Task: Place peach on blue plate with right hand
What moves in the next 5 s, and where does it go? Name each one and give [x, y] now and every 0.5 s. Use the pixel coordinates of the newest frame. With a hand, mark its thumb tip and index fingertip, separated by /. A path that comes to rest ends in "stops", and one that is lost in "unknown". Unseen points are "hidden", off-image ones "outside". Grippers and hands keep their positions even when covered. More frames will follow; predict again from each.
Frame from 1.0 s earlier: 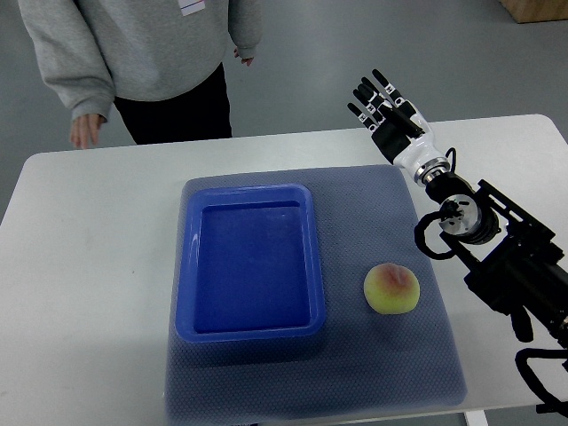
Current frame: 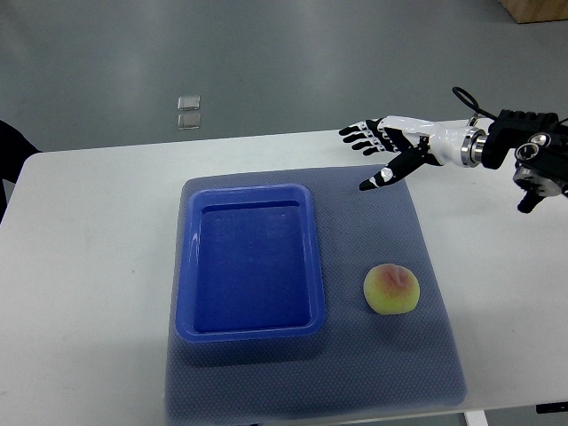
yellow-red peach: [391, 288] [391, 288] [391, 288] [391, 288] [391, 288] [391, 288] [387, 290] [412, 176] [319, 156] [267, 178] [253, 237]
black and white robot hand: [360, 187]/[341, 132] [444, 215]/[385, 165] [440, 242]/[379, 194] [431, 282]/[377, 233] [415, 303]/[368, 252] [405, 315]/[360, 262] [391, 312]/[359, 273] [416, 199]/[382, 158] [324, 180]/[289, 141] [272, 201]/[239, 166] [257, 257]/[227, 226]

